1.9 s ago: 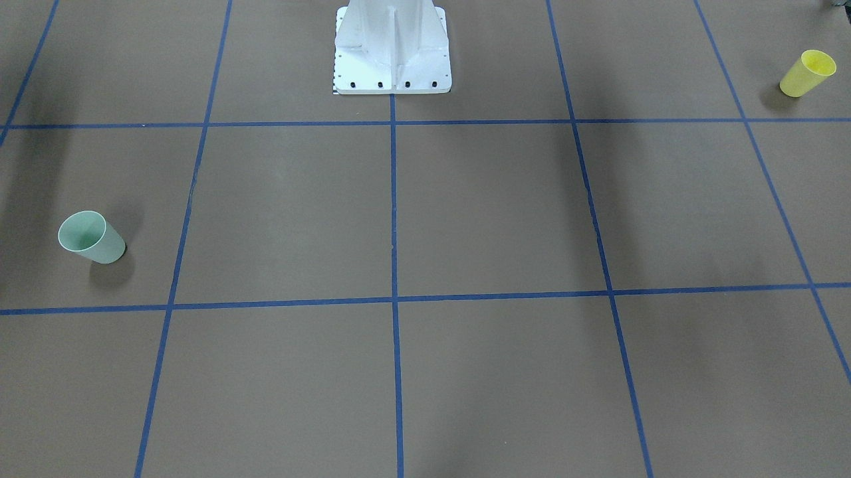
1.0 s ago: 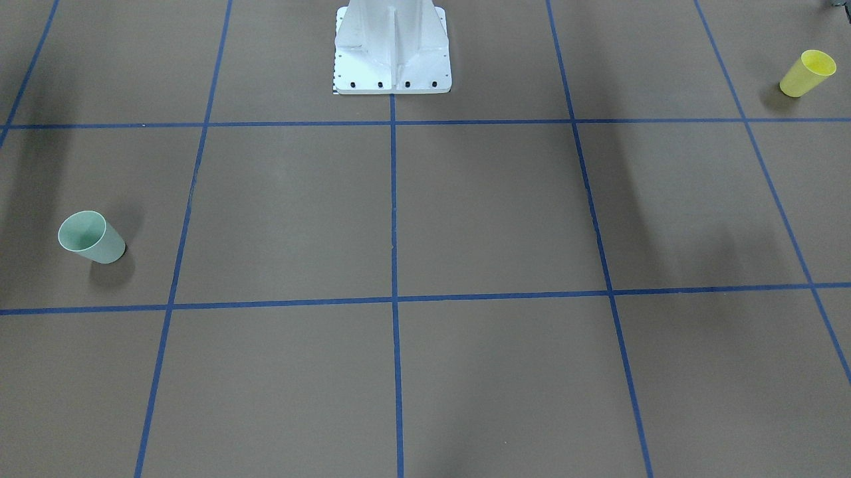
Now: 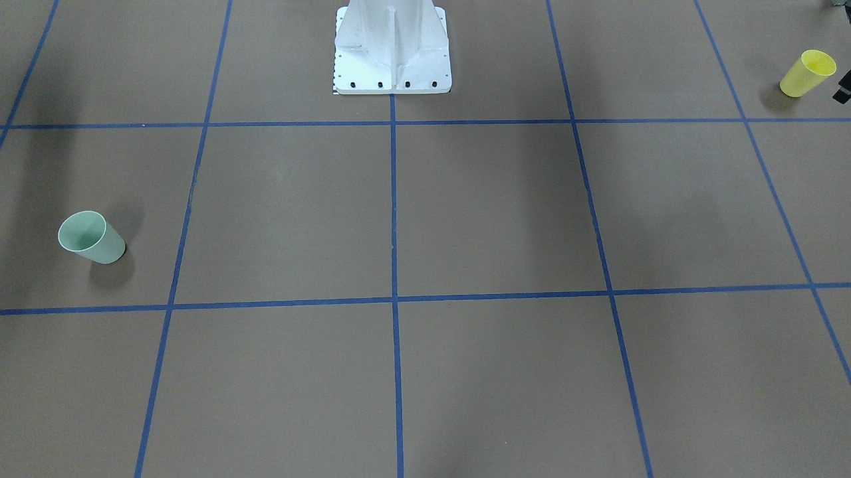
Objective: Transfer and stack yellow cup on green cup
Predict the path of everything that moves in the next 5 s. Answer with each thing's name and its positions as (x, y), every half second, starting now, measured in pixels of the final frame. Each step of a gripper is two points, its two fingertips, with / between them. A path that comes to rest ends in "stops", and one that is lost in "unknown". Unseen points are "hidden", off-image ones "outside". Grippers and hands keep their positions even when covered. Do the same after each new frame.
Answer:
robot's left gripper: outside/(839, 102) (836, 79)/(811, 116) (832, 50)/(822, 91) (825, 43)/(829, 84) (792, 70)/(803, 106) (787, 59)/(805, 92) (786, 63)/(808, 94) (792, 66)/(815, 95) (793, 65)/(816, 94) (796, 60)/(820, 89) (797, 59)/(820, 87)

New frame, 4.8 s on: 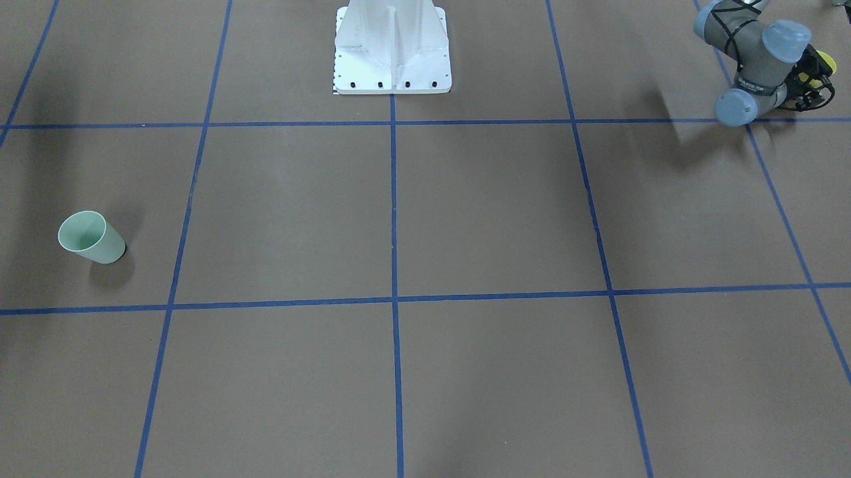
yellow cup: (807, 73) (813, 63) (819, 53) (824, 43) (832, 51) (817, 97) (787, 166) (753, 227) (697, 244) (621, 230) (554, 209)
robot's left gripper: (797, 59)/(821, 88) (798, 59)/(819, 85) (803, 58)/(818, 80) (815, 32)/(827, 58) (828, 29)/(835, 60) (835, 90)/(831, 126) (812, 152)/(795, 188) (756, 228)/(724, 252) (708, 252)/(666, 262) (623, 243)/(580, 238) (555, 222)/(515, 209)
robot's right gripper: outside outside outside outside outside outside outside outside outside outside (117, 229)/(62, 249)

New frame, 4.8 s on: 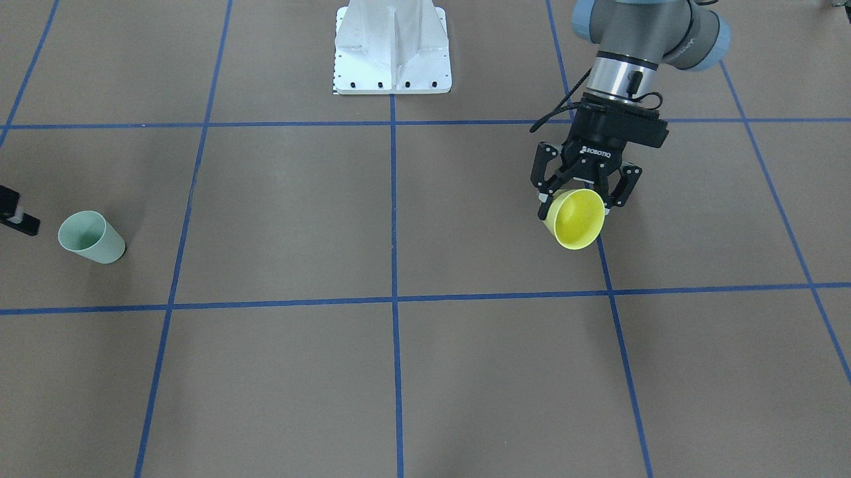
yellow cup: (574, 218) (526, 197) (477, 176) (429, 156) (417, 153) (406, 150) (395, 147) (385, 149) (376, 151) stops
robot's left gripper: (585, 231)/(543, 221) (514, 207)/(477, 189) (459, 185)/(432, 159) (432, 176)/(409, 148) (415, 176)/(395, 146) (406, 172)/(387, 141) (398, 172)/(381, 143) (384, 176)/(368, 147) (379, 176)/(364, 147) (374, 176)/(358, 146) (371, 175)/(356, 146)
robot's right gripper: (35, 229)/outside (195, 216)/(143, 242) (266, 203)/(220, 232) (328, 182)/(286, 209) (358, 152)/(319, 182) (362, 154)/(327, 178) stops

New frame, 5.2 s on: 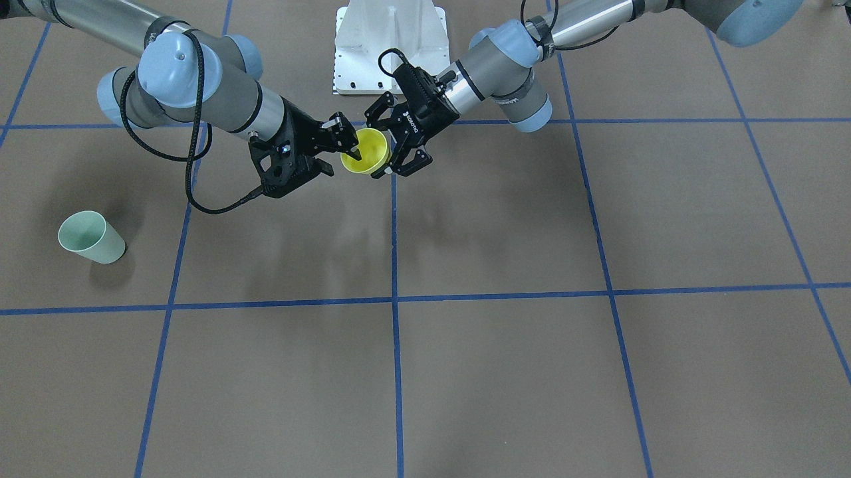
yellow cup: (368, 151) (368, 151) (368, 151) (366, 150) (364, 150) (362, 149) (360, 149) (337, 173) (313, 197) (274, 220) (187, 237)
robot's left gripper: (371, 175)/(355, 146) (372, 177)/(356, 147) (370, 176)/(354, 146) (368, 175)/(353, 145) (368, 175)/(353, 145) (368, 175)/(352, 145) (364, 174)/(347, 137) (366, 174)/(347, 135) (366, 172)/(348, 133) (375, 177)/(354, 138) (416, 216)/(385, 182)
robot's right gripper: (359, 157)/(333, 172) (357, 159)/(338, 170) (357, 159)/(342, 167) (355, 159)/(344, 166) (352, 161)/(345, 165) (349, 163)/(346, 165) (346, 163)/(344, 164) (337, 163)/(335, 164) (314, 187)/(312, 187) (246, 242)/(244, 243) (127, 283)/(125, 284)

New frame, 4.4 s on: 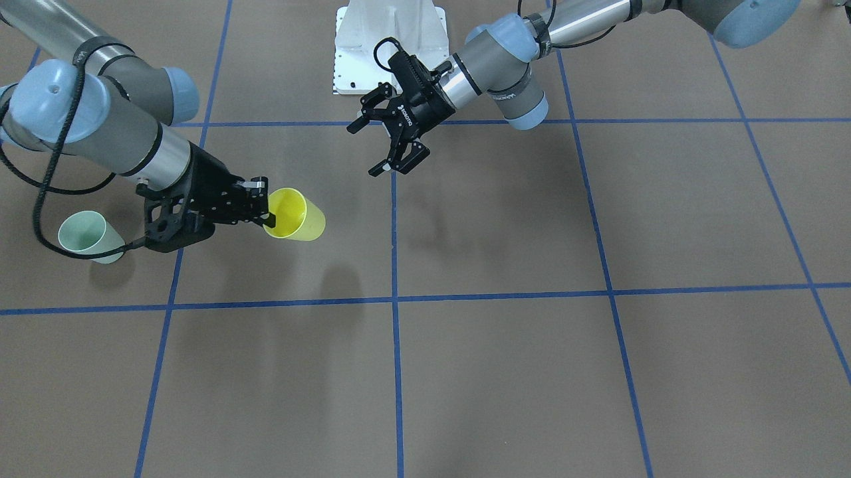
yellow cup: (295, 215) (209, 233) (122, 251) (58, 257) (56, 232) (52, 225) (58, 222) (64, 221) (69, 221) (74, 223) (79, 227)
robot's left gripper: (370, 173)/(350, 134) (404, 203)/(376, 168) (458, 255)/(421, 225) (507, 271)/(463, 245) (582, 259)/(530, 235) (627, 256)/(573, 234) (632, 255)/(578, 233) (634, 255)/(580, 233) (635, 256)/(581, 234) (638, 257)/(583, 235) (695, 257)/(637, 234)
robot's right gripper: (271, 226)/(269, 226) (155, 277)/(153, 278) (47, 291)/(45, 292) (34, 260)/(31, 260) (29, 237)/(26, 238) (27, 231)/(25, 231) (35, 227)/(32, 227) (43, 224)/(41, 225) (46, 224)/(44, 225) (58, 220)/(25, 228) (53, 215)/outside

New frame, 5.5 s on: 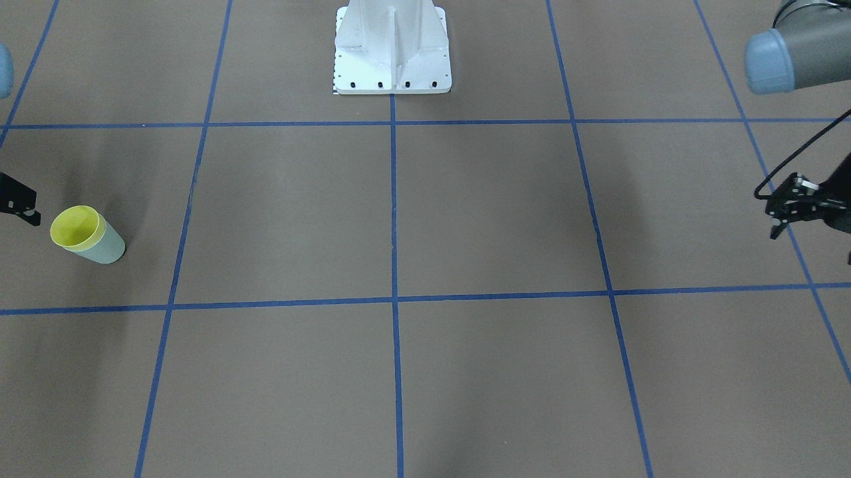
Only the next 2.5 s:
robot's left gripper: (843, 261)/(773, 237) outside/(847, 222) outside outside outside outside
robot's right gripper: (39, 220)/outside outside outside outside outside outside

